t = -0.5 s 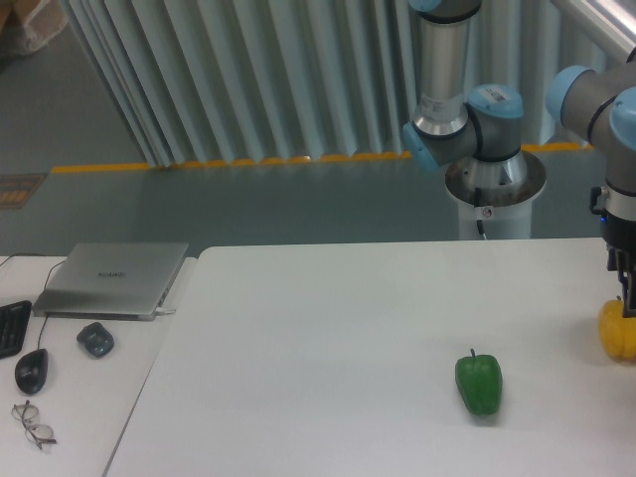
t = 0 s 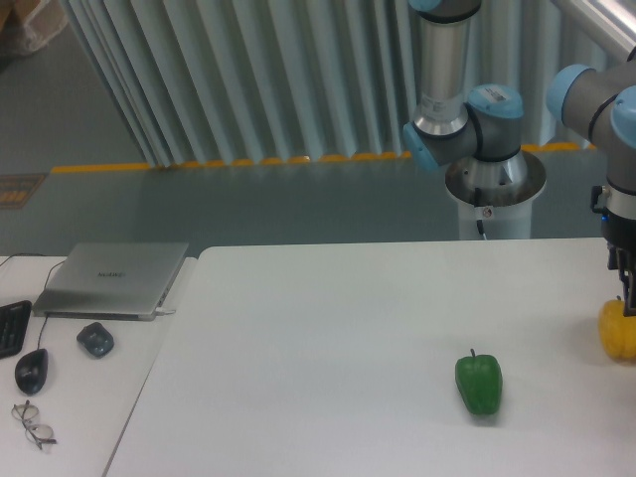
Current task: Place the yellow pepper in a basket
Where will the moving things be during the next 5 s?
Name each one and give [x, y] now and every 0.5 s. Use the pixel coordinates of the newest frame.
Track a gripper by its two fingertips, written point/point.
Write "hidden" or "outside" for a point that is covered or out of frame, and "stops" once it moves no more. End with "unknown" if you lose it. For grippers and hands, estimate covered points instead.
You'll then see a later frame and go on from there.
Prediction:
yellow bell pepper: [622, 330] [622, 330] [622, 330] [622, 330] [622, 330] [622, 330] [622, 330] [617, 331] [607, 332] [591, 332] [604, 321]
gripper: [632, 314]/[616, 272] outside/[616, 271] [633, 314]/[595, 276] outside/[586, 291] outside/[596, 311] outside/[595, 315] outside/[599, 320] outside/[601, 324] outside/[613, 330] [593, 339]/[572, 334] [619, 330]/[594, 324]

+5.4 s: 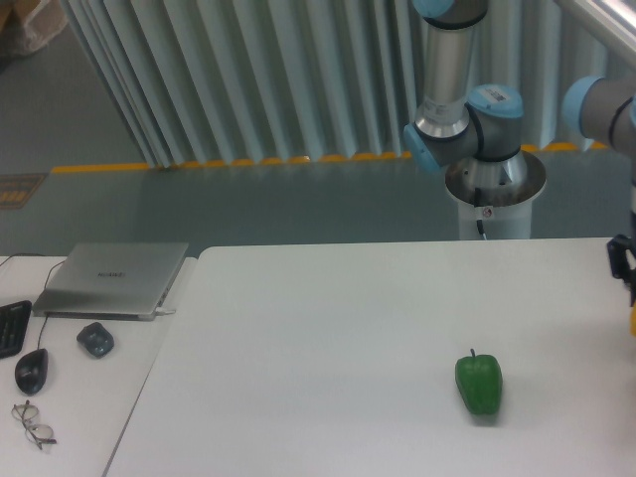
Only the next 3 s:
gripper: outside outside outside outside outside outside/[628, 280] outside/[619, 267]

